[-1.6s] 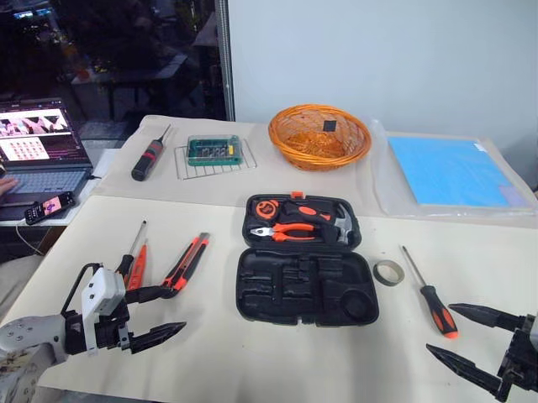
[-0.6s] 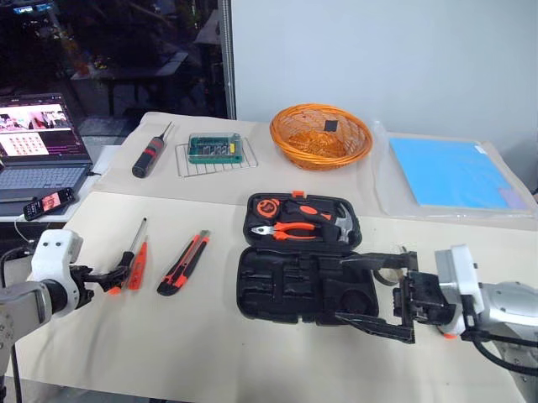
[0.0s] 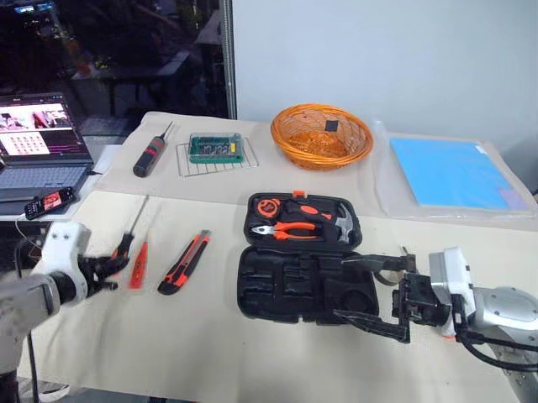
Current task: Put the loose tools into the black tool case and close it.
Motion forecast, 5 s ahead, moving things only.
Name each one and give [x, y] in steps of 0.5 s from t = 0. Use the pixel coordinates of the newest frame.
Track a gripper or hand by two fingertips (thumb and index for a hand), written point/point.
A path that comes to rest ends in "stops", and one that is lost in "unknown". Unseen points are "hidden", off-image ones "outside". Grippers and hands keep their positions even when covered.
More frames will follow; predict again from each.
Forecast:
black and orange flathead screwdriver: [127, 239] [218, 250] [291, 257] [291, 254] [288, 248] stops
black and orange Phillips screwdriver: [432, 296] [432, 296] [432, 296] [432, 296] [432, 296] [432, 296] [432, 296] [433, 296] [387, 274] [322, 250] [315, 261]
left gripper: [118, 257]/[129, 260] [202, 254]/[206, 262] [269, 252]/[268, 263] [271, 248]/[270, 260] [272, 240]/[271, 253] [279, 237]/[280, 251] [286, 234]/[289, 249] [290, 239]/[295, 269] [260, 247]/[266, 281] [217, 256]/[223, 289] [212, 257]/[218, 291]
right gripper: [340, 262]/[333, 311] [385, 272]/[369, 318] [419, 275]/[399, 320] [411, 260]/[399, 310] [408, 264]/[396, 312] [421, 266]/[398, 300] [434, 269]/[401, 287] [448, 289]/[421, 296] [400, 276]/[387, 282] [337, 249]/[330, 259] [330, 257]/[326, 270]

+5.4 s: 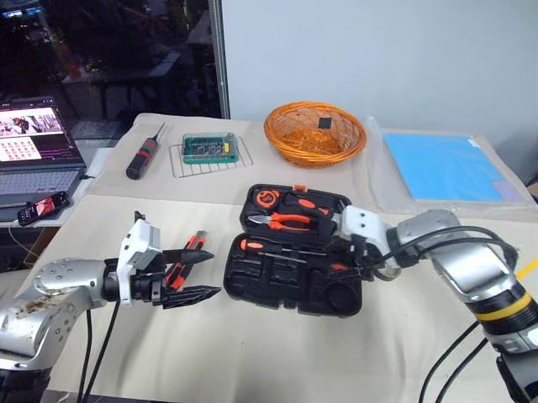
orange voltage tester pen: hidden hidden [139, 265] [140, 263] [153, 243] [248, 247] [275, 262] [277, 265] stops
left gripper: [214, 255]/[221, 290] [200, 251]/[212, 279] [163, 245]/[184, 260] [137, 266]/[154, 270] [141, 258]/[152, 260] [226, 246]/[229, 256] [250, 254]/[251, 265] [252, 256]/[254, 267] [257, 259]/[262, 273] [277, 243]/[281, 249] [269, 256]/[271, 262]
right gripper: [326, 249]/[324, 273] [316, 250]/[313, 264] [325, 251]/[320, 268] [327, 244]/[322, 281] [326, 240]/[319, 285] [367, 258]/[350, 302] [397, 270]/[380, 317] [407, 273]/[391, 322] [406, 271]/[389, 321] [402, 265]/[385, 315] [402, 272]/[385, 320]

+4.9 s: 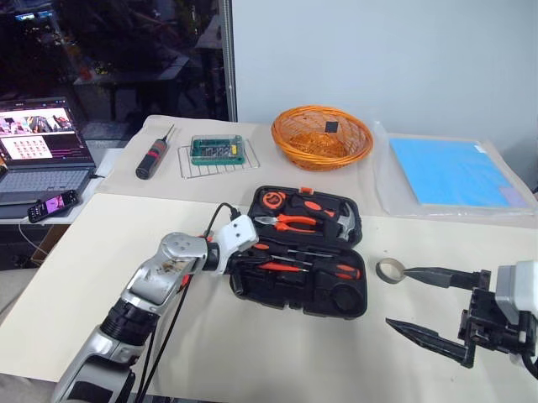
left gripper: [269, 255]/[272, 261] [267, 259]/[268, 268] [266, 259]/[268, 267] [265, 259]/[268, 267] [265, 259]/[269, 266] [271, 254]/[274, 259] [269, 256]/[272, 262] [265, 263]/[269, 269] [267, 254]/[270, 260] [268, 251]/[271, 257] [205, 262]/[222, 267]
right gripper: [402, 271]/[385, 319] [401, 274]/[386, 322] [398, 272]/[384, 320] [395, 270]/[382, 318] [393, 268]/[380, 317] [393, 270]/[379, 318] [391, 271]/[378, 319] [391, 271]/[378, 320] [390, 274]/[378, 323] [390, 275]/[377, 324] [382, 265]/[371, 313]
human hand: outside outside outside outside outside outside [8, 222]/[22, 227] [24, 222]/[20, 236] outside outside outside

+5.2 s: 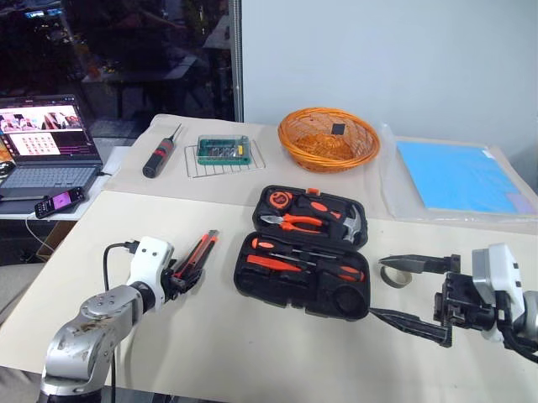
orange and black utility knife: [193, 262] [223, 243] [283, 278] [284, 287] stops
roll of tape: [394, 274] [394, 274] [394, 274] [394, 274] [394, 274] [393, 272] [392, 271] [392, 270] [378, 277] [353, 294] [348, 298]
left gripper: [180, 267]/[203, 271] [210, 241]/[225, 255] [263, 268]/[270, 289] [263, 271]/[267, 291] [269, 259]/[275, 271] [281, 255]/[283, 271] [292, 247]/[293, 274] [287, 250]/[292, 285] [277, 255]/[282, 291] [267, 261]/[273, 296] [258, 252]/[264, 283]
right gripper: [378, 261]/[368, 309] [389, 269]/[378, 318] [419, 273]/[407, 325] [415, 278]/[403, 331] [410, 272]/[398, 325] [420, 269]/[401, 308] [422, 263]/[400, 287] [399, 266]/[387, 280] [381, 280]/[373, 289] [356, 298]/[348, 309] [349, 288]/[343, 306]

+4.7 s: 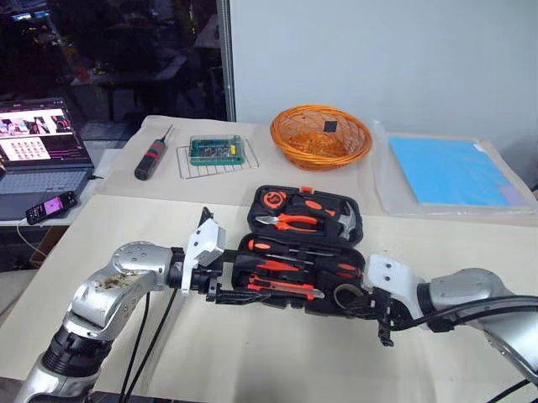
black tool case: [303, 253] [303, 253] [302, 253] [300, 253] [302, 221] [301, 224] [300, 242] [299, 243] [297, 243] [292, 243] [292, 249]
black and orange flathead screwdriver: [289, 250] [289, 250] [288, 251] [286, 252] [286, 230] hidden hidden hidden hidden hidden hidden
black and orange Phillips screwdriver: [319, 265] [319, 265] [317, 266] [315, 267] [316, 243] hidden hidden hidden hidden hidden hidden
orange voltage tester pen: [275, 265] [275, 265] [273, 266] [271, 267] [273, 246] hidden hidden hidden hidden hidden hidden
orange and black utility knife: [282, 289] [282, 289] [281, 290] [279, 291] [282, 268] [280, 255] [276, 261] [276, 263] [274, 263] hidden hidden
roll of tape: [349, 296] [348, 299] [347, 300] [346, 301] [347, 271] [342, 261] hidden hidden hidden hidden hidden
left gripper: [265, 260]/[272, 296] [253, 246]/[259, 274] [258, 214]/[260, 230] [261, 198]/[261, 207] [253, 174]/[250, 185] [240, 194]/[244, 214] [228, 220]/[235, 242] [236, 245]/[240, 258] [253, 264]/[256, 268] [253, 277]/[256, 280] [237, 212]/[240, 217]
right gripper: [353, 300]/[344, 311] [346, 279]/[343, 303] [353, 239]/[352, 254] [357, 219]/[356, 225] [358, 193]/[359, 210] [368, 218]/[361, 239] [371, 272]/[364, 282] [347, 279]/[344, 283] [320, 233]/[318, 238] [319, 231]/[318, 241] [284, 253]/[279, 259]

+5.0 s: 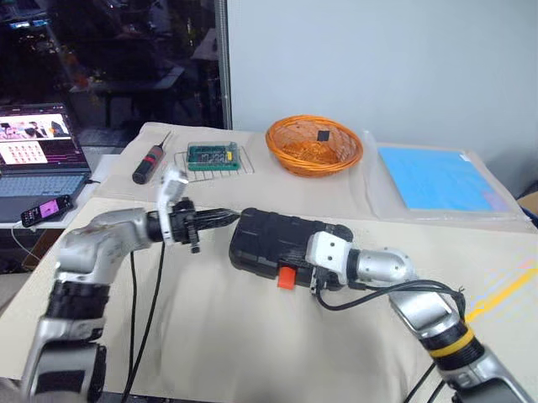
black tool case: [292, 249] [294, 246] [297, 243] [300, 244] [302, 244] [302, 244] [302, 244] [302, 244] [299, 244] stops
left gripper: [237, 212]/[240, 217] [269, 189]/[274, 201] [264, 196]/[268, 204] [267, 202]/[271, 212] [277, 226]/[279, 242] [284, 241]/[283, 259] stops
right gripper: [284, 253]/[279, 259] [319, 281]/[312, 290] [337, 278]/[334, 284] [368, 267]/[355, 276] [347, 265]/[335, 272] [324, 276]/[315, 281] [331, 279]/[309, 288] [329, 274]/[305, 285] [323, 271]/[304, 282] [321, 269]/[298, 280] [320, 269]/[293, 280]

